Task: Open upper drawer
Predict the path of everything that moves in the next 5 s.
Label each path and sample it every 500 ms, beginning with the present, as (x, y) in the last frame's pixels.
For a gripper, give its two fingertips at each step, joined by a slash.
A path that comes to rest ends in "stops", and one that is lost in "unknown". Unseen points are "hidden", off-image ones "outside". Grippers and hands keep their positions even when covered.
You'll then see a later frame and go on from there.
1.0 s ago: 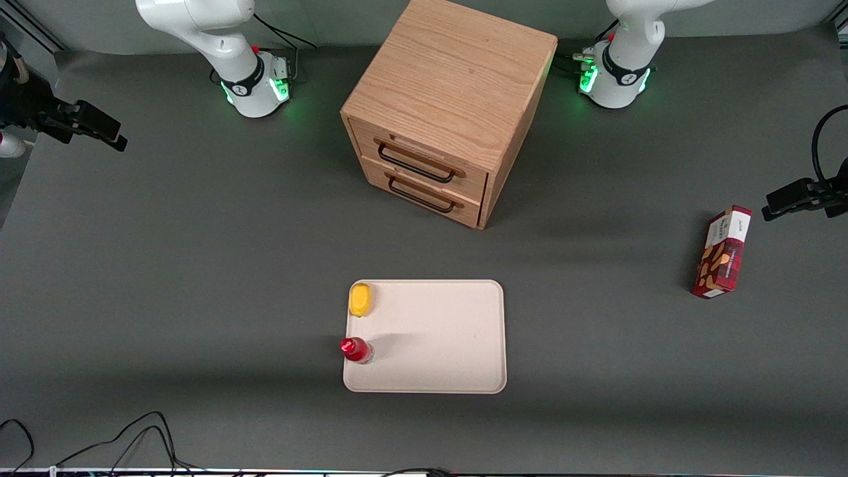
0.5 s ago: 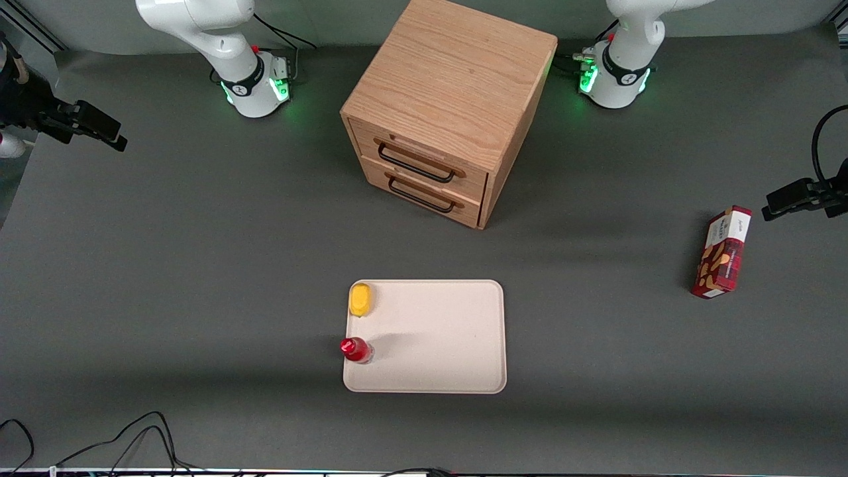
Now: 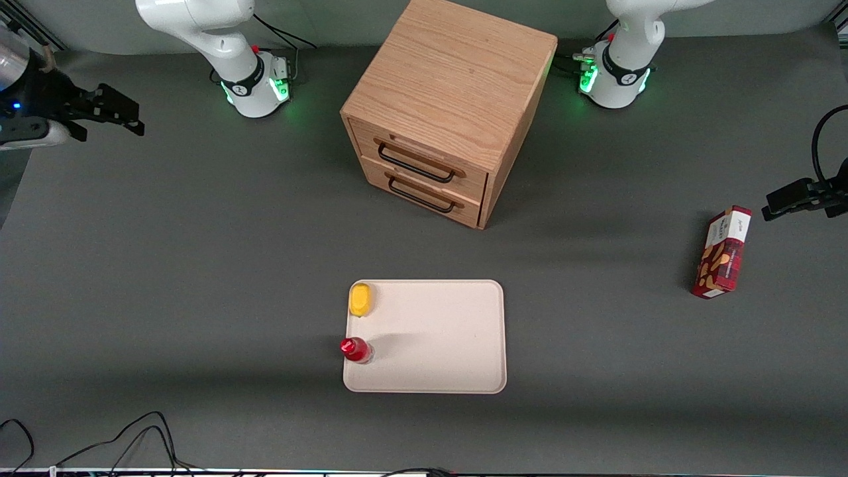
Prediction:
upper wooden drawer with black handle: (439, 121) (439, 121) (439, 121) (439, 121) (439, 121) (439, 121) (429, 139) (419, 157) (409, 175) (404, 187) (398, 198)
gripper: (90, 137)/(142, 131) (179, 159)/(220, 125) (309, 194)/(332, 153) (384, 209)/(404, 170) (401, 207)/(419, 171) (405, 202)/(423, 167) (397, 219)/(416, 185) (378, 258)/(398, 226) (370, 270)/(389, 237) (359, 278)/(378, 245) (354, 290)/(374, 258)

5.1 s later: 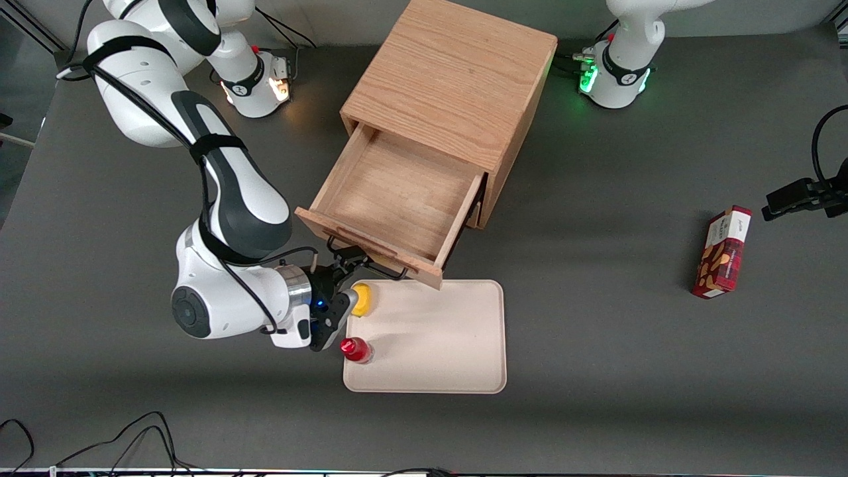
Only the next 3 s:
gripper: (351, 293)/(371, 261) (343, 305)/(364, 272) (281, 293)/(310, 252) (174, 234)/(223, 196) (81, 131)/(137, 108) (104, 114)/(153, 106) (112, 111)/(160, 108)

